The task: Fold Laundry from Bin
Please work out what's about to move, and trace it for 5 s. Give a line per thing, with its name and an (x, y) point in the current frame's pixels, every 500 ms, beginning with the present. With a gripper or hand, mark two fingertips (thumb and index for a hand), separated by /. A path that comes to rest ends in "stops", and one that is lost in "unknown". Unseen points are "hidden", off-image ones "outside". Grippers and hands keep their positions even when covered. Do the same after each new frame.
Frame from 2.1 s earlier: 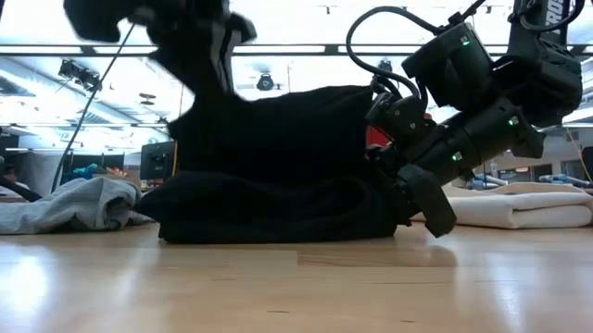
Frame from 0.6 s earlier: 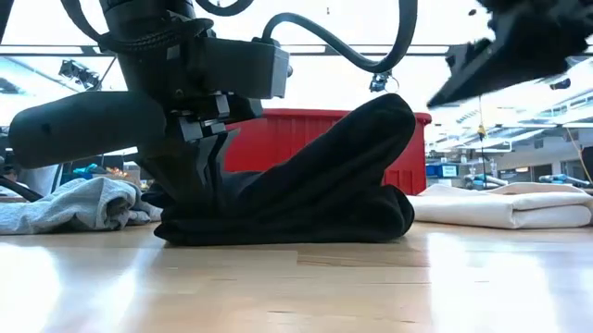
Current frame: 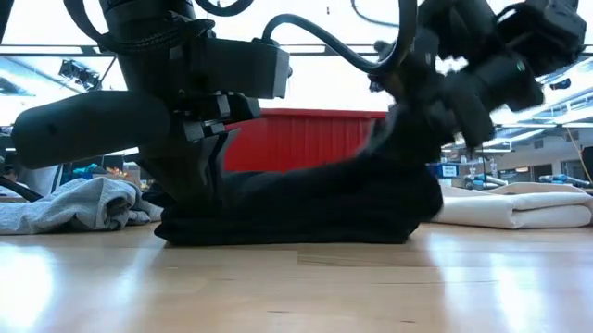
black garment: (298, 203) (298, 209) (298, 207) (298, 210) (303, 210) (306, 198) (238, 154) (137, 134) (67, 142) (53, 157) (48, 167)
robot's left gripper: (209, 232)/(208, 233) (223, 192)/(209, 203) (267, 144)/(265, 147) (253, 213)/(255, 202) (257, 235)/(255, 225) (268, 198)/(269, 196) (217, 134)/(219, 134) (137, 90)/(141, 89) (63, 104)/(68, 102) (50, 131)/(60, 130) (51, 110)/(78, 113)
robot's right gripper: (345, 174)/(338, 174) (354, 216)/(349, 209) (361, 217)/(354, 210) (363, 219)/(353, 210) (361, 219)/(351, 209) (408, 109)/(396, 110) (441, 97)/(431, 102) (439, 110)/(428, 116) (436, 116)/(424, 121) (431, 115)/(419, 121) (431, 115)/(419, 120)

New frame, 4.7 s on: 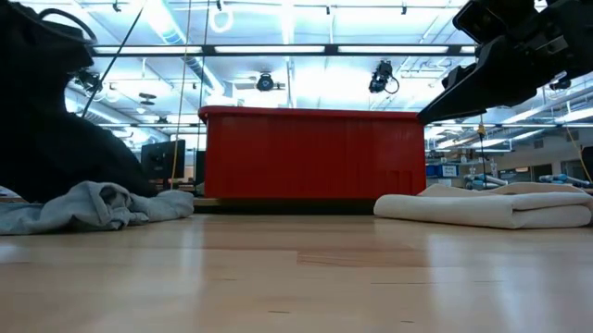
black garment: (51, 162) (47, 171) (43, 180) (127, 184) (186, 186) stops
light gray garment: (85, 210) (86, 210) (88, 210) (158, 213) (215, 214) stops
robot's left gripper: (49, 136)/(67, 136) (70, 92)/(95, 91) (43, 145)/(69, 153) (156, 206)/(173, 201) (255, 112)/(265, 95) (302, 59)/(310, 49) (278, 94)/(290, 90) (270, 71)/(284, 75) (249, 79)/(262, 81) (242, 91)/(255, 93) (248, 79)/(260, 81)
robot's right gripper: (431, 115)/(419, 120) (431, 114)/(419, 120) (431, 111)/(419, 117) (429, 107)/(417, 113) (426, 93)/(415, 99) (377, 78)/(371, 83) (364, 48)/(369, 49) (351, 78)/(356, 78) (317, 85)/(321, 85) (293, 111)/(296, 110) (302, 112)/(306, 112)

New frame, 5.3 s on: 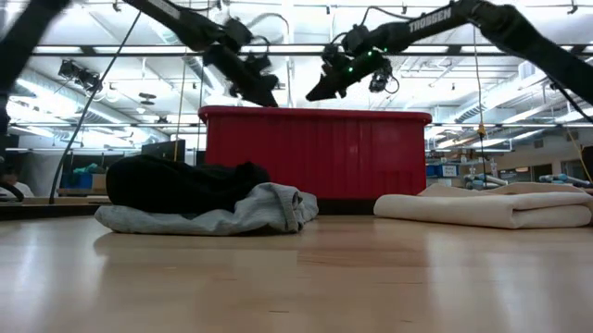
dark gray garment: hidden hidden hidden hidden (304, 134) (293, 88) (282, 42) (308, 60) (357, 120) (341, 153) (326, 157)
hand on the left: outside outside (119, 44)/(67, 57) (125, 46)/(96, 57) outside outside outside outside outside outside outside
robot's left gripper: (268, 105)/(276, 106) (272, 132)/(280, 133) (274, 165)/(281, 166) (277, 177)/(278, 177) (290, 85)/(290, 85) outside outside outside outside (343, 61)/(344, 60) (337, 72)/(339, 69)
robot's right gripper: (306, 95)/(309, 97) (311, 92)/(312, 94) (307, 76)/(307, 78) (308, 80)/(308, 82) (322, 42)/(323, 43) outside outside outside outside (433, 7)/(431, 9) (456, 17)/(452, 20)

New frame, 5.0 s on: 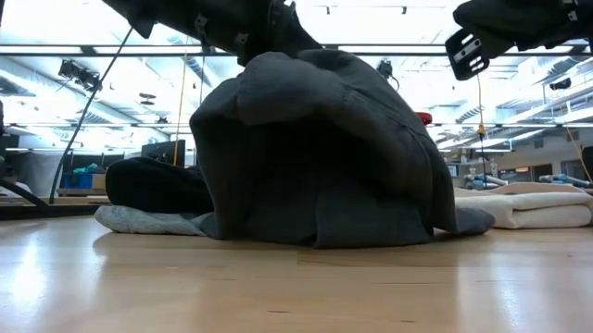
light gray garment: (215, 214) (215, 214) (215, 214) (215, 214) (215, 214) (215, 214) (215, 214) (215, 214) (215, 214) (208, 214) (201, 215)
dark gray garment: (326, 157) (328, 156) (328, 156) (328, 156) (328, 156) (328, 156) (328, 156) (328, 156) (319, 161) (283, 171) (261, 172)
robot's left gripper: (337, 72)/(339, 69) (328, 78)/(345, 59) (336, 32)/(354, 6) outside (325, 3)/outside outside outside outside (406, 21)/outside (243, 147)/(247, 157) (302, 62)/(314, 47)
robot's right gripper: (456, 17)/(452, 20) (421, 54)/(416, 58) (429, 61)/(416, 72) (463, 20)/(444, 38) (460, 34)/(441, 49) (460, 34)/(441, 49) (460, 35)/(441, 49) (447, 46)/(435, 58) (448, 49)/(436, 60) (448, 49)/(436, 60) (439, 57)/(434, 64)

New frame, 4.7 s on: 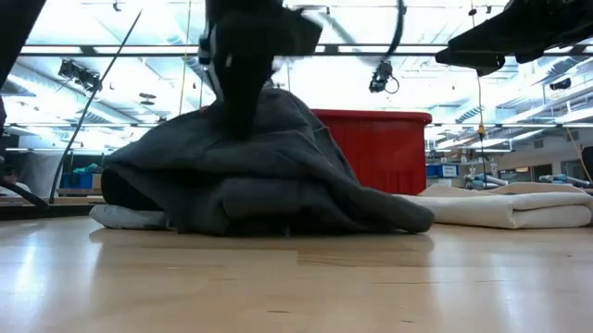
dark gray garment: (259, 174) (261, 170) (261, 170) (258, 172) (257, 164) (283, 132) (279, 132) (246, 165) (239, 172) (239, 173) (237, 177)
robot's left gripper: (230, 135)/(237, 142) (344, 79)/(342, 71) (308, 172)/(287, 204) (288, 181)/(266, 223) (262, 157)/(261, 159) (281, 38)/(281, 39) (276, 26)/(277, 25) (210, 109)/(199, 110) (358, 62)/(367, 39) (347, 143)/(342, 156) (321, 174)/(317, 186)
robot's right gripper: (448, 49)/(436, 60) (440, 60)/(438, 65) (440, 61)/(439, 65) (440, 61)/(439, 66) (441, 59)/(439, 65) (468, 45)/(453, 41) (452, 143)/(436, 131) (442, 198)/(420, 178) (428, 204)/(413, 187) (439, 212)/(417, 196) (447, 219)/(421, 207)

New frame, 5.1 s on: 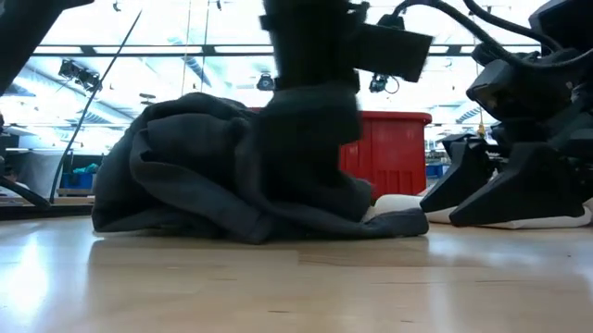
dark gray garment: (236, 178) (252, 174) (267, 171) (280, 171) (283, 181) (280, 181) (272, 177) (296, 160) (369, 135) (376, 116) (338, 101)
robot's left gripper: (325, 179)/(325, 182) (401, 140)/(402, 141) (379, 118)/(380, 119) (408, 118)/(411, 118) (428, 197)/(433, 198) (427, 197)/(460, 213) (399, 216)/(409, 230) (374, 105)/(375, 106) outside outside outside
robot's right gripper: (448, 221)/(422, 208) (444, 225)/(420, 211) (438, 178)/(436, 168) (426, 231)/(421, 218) (425, 231)/(419, 219) (422, 228)/(417, 218) (425, 231)/(418, 220) (446, 124)/(438, 117) (471, 60)/(456, 52) (428, 41)/(393, 53) outside

